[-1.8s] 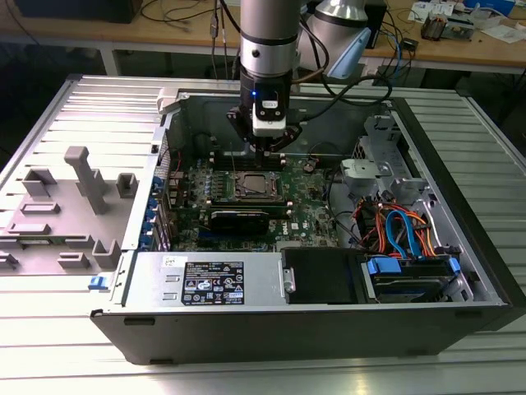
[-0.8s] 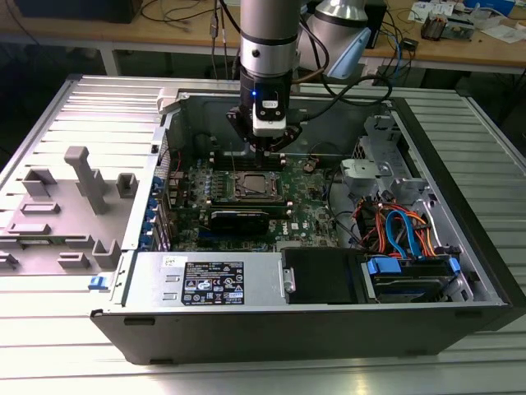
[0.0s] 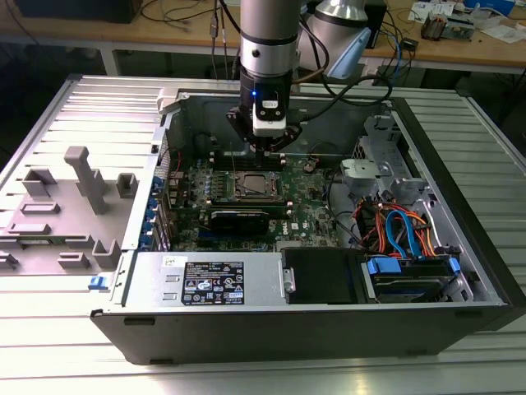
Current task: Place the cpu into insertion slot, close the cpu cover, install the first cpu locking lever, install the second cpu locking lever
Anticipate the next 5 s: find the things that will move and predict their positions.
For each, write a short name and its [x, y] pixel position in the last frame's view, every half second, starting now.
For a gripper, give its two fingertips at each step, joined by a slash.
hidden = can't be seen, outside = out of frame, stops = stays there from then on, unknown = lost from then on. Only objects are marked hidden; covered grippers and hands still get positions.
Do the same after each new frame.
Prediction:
gripper: [261, 163]/[261, 163] [261, 163]/[261, 163] [262, 163]/[261, 163] [261, 163]/[261, 163] [259, 163]/[259, 163] [256, 163]/[256, 163] [250, 163]/[250, 163] stops

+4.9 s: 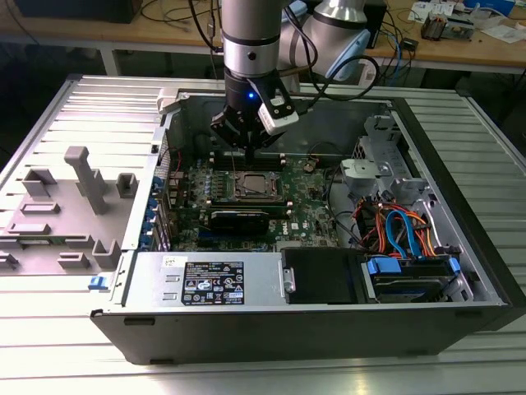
gripper: [250, 163]/[250, 163] [250, 163]/[250, 163] [246, 163]/[246, 163] [242, 163]/[242, 163] [233, 163]/[233, 163] [223, 162]/[223, 162] [223, 158]/[223, 158] [223, 156]/[223, 156] [224, 153]/[224, 153] stops

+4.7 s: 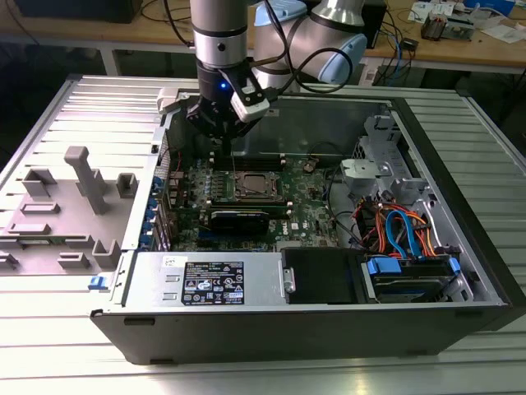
metal cpu locking lever: [233, 162] [233, 162] [234, 162] [236, 162] [243, 163] [251, 164] stops

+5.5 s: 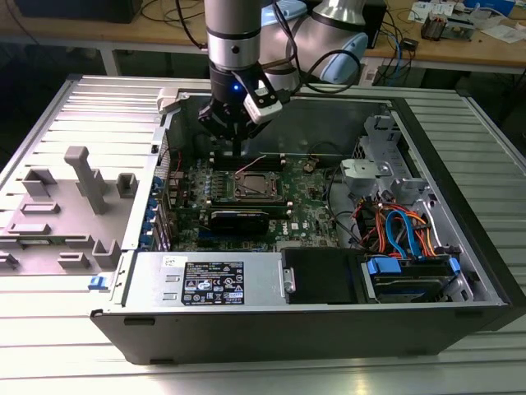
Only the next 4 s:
gripper: [237, 155]/[237, 155] [242, 156]/[242, 156] [243, 157]/[243, 157] [244, 157]/[243, 157] [245, 158]/[245, 158] [248, 159]/[247, 159] [250, 160]/[249, 160] stops

